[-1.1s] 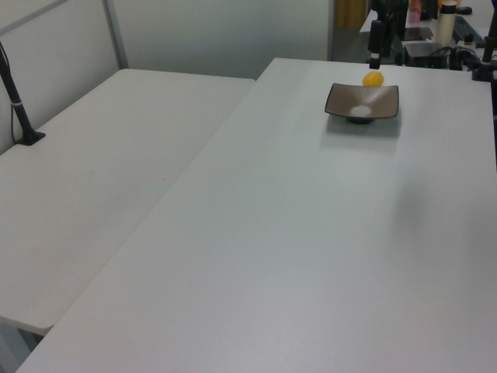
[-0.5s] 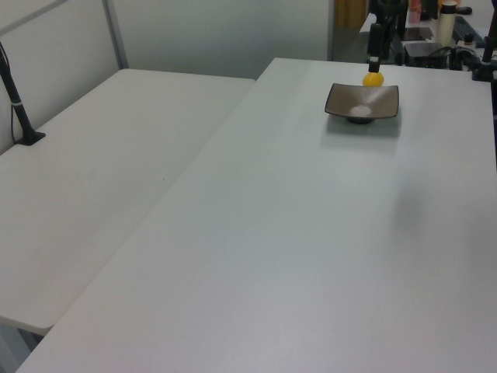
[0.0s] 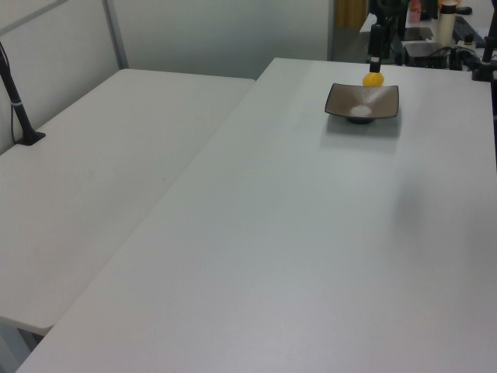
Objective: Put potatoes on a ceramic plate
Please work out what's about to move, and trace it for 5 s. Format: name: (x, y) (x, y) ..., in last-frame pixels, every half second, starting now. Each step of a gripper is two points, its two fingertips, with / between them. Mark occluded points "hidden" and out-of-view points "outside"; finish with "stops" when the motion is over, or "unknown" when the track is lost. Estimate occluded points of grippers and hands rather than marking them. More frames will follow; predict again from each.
gripper: (384, 60)/(376, 73) (385, 58)/(377, 72) (386, 53)/(376, 66) (382, 41)/(366, 53) (395, 26)/(369, 30) (393, 32)/(365, 31) (391, 58)/(365, 55) (385, 71)/(360, 69) (385, 77)/(360, 75) (386, 85)/(362, 84) (381, 84)/(364, 84)

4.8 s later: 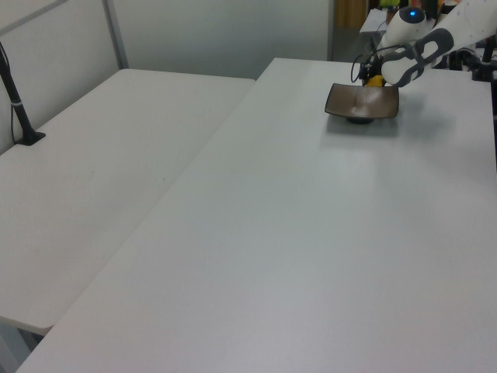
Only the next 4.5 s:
yellow potato: (374, 80) (372, 65) (367, 63) (355, 69) (353, 97) (362, 106) stops
gripper: (382, 85)/(365, 85) (378, 69)/(361, 68) (378, 55)/(361, 53) (360, 75)/(343, 73) (357, 84)/(333, 82) (361, 80)/(335, 79) (374, 71)/(348, 75) (381, 72)/(360, 84) (391, 76)/(387, 93) (385, 76)/(381, 90)

